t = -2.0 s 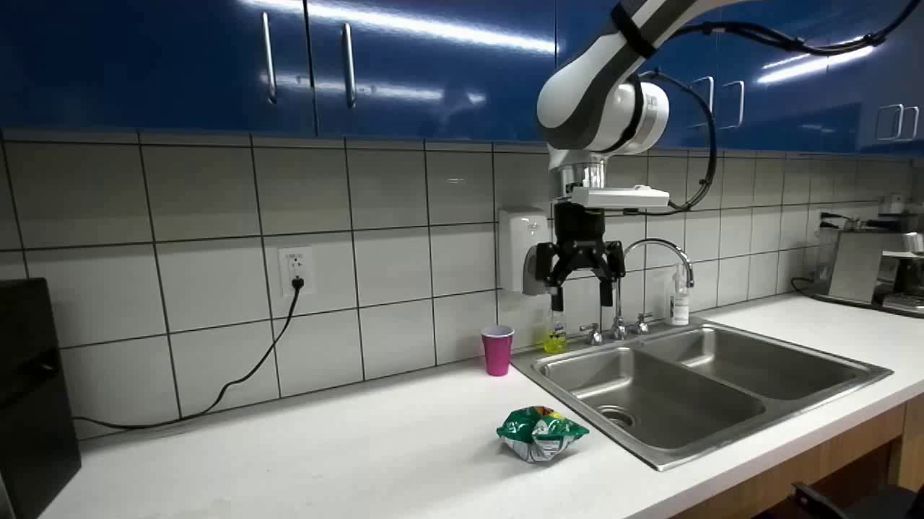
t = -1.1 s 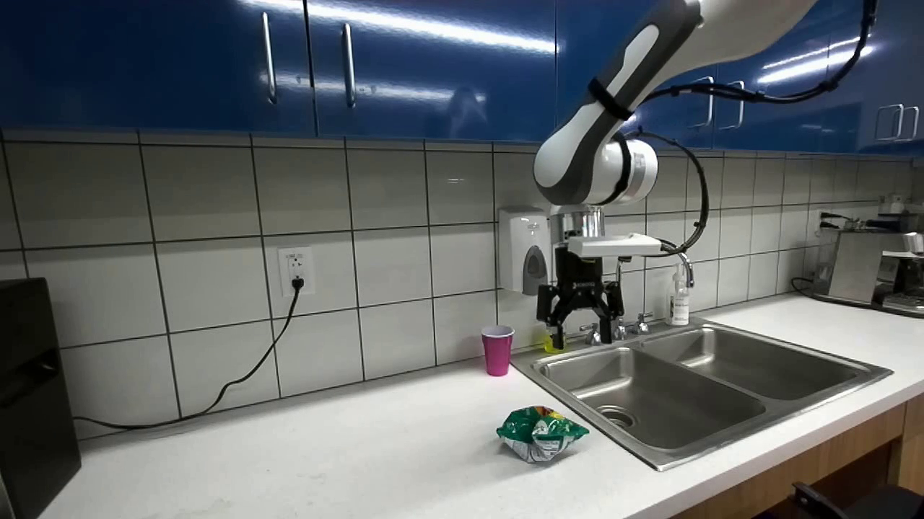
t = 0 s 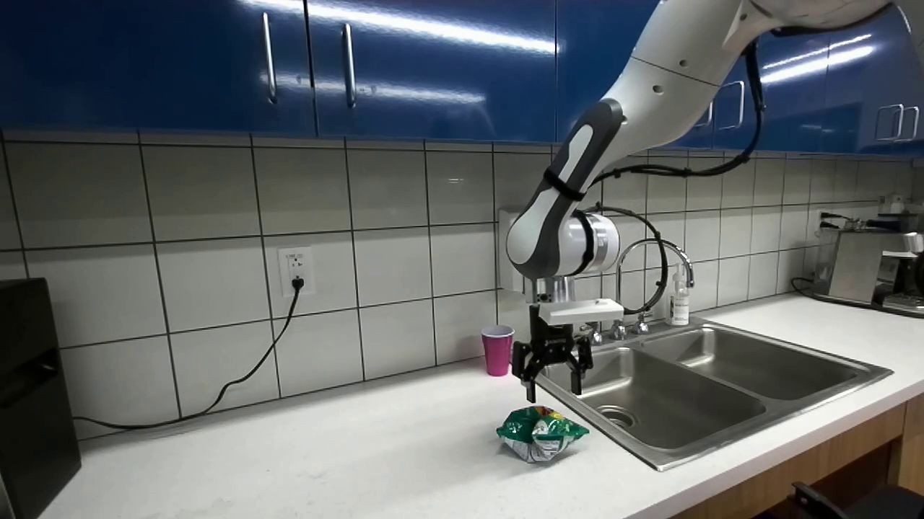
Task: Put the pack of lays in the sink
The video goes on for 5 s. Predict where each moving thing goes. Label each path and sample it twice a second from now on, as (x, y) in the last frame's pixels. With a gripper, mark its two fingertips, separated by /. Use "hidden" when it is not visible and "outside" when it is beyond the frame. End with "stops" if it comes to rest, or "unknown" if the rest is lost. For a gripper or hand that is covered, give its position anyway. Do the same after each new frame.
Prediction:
green Lays chip bag: (541, 434) (541, 434) (541, 434) (537, 435) (531, 434) (526, 430) (514, 409) (536, 391) (563, 373) (589, 357) (609, 368)
gripper: (574, 393)/(534, 401) (562, 401)/(523, 409) (551, 408)/(520, 414) (538, 415)/(530, 417) (534, 418)/(533, 418) (529, 414)/(529, 414) (516, 393)/(516, 393) (518, 376)/(518, 376) (555, 355)/(555, 355) (596, 344)/(595, 344) (628, 340)/(628, 340)

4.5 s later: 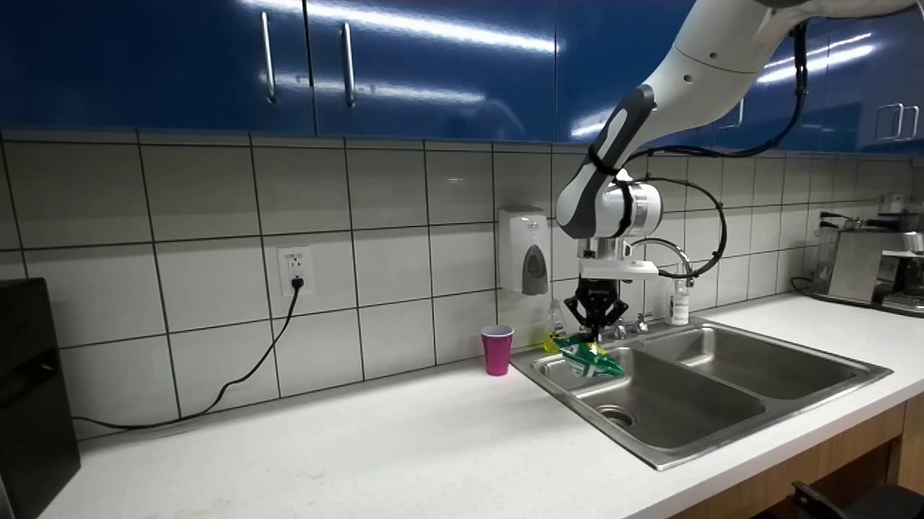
green Lays chip bag: (588, 356) (608, 367) (628, 378) (644, 390) (647, 406) (644, 425) (643, 431) (641, 432) stops
gripper: (593, 344)/(593, 344) (627, 340)/(626, 340) (643, 354)/(643, 354) (650, 377)/(650, 377) (652, 395)/(652, 395) (653, 414)/(653, 414) (652, 423)/(652, 423) (652, 424)/(648, 424) (655, 411)/(628, 412) (646, 384)/(609, 385) (643, 366)/(605, 367)

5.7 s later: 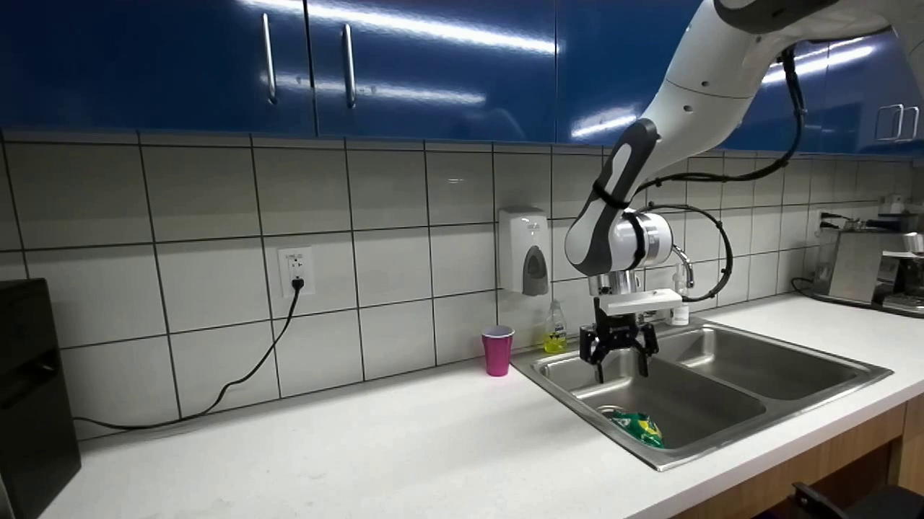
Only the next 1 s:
gripper: (642, 375)/(602, 382) (642, 387)/(601, 397) (658, 387)/(617, 401)

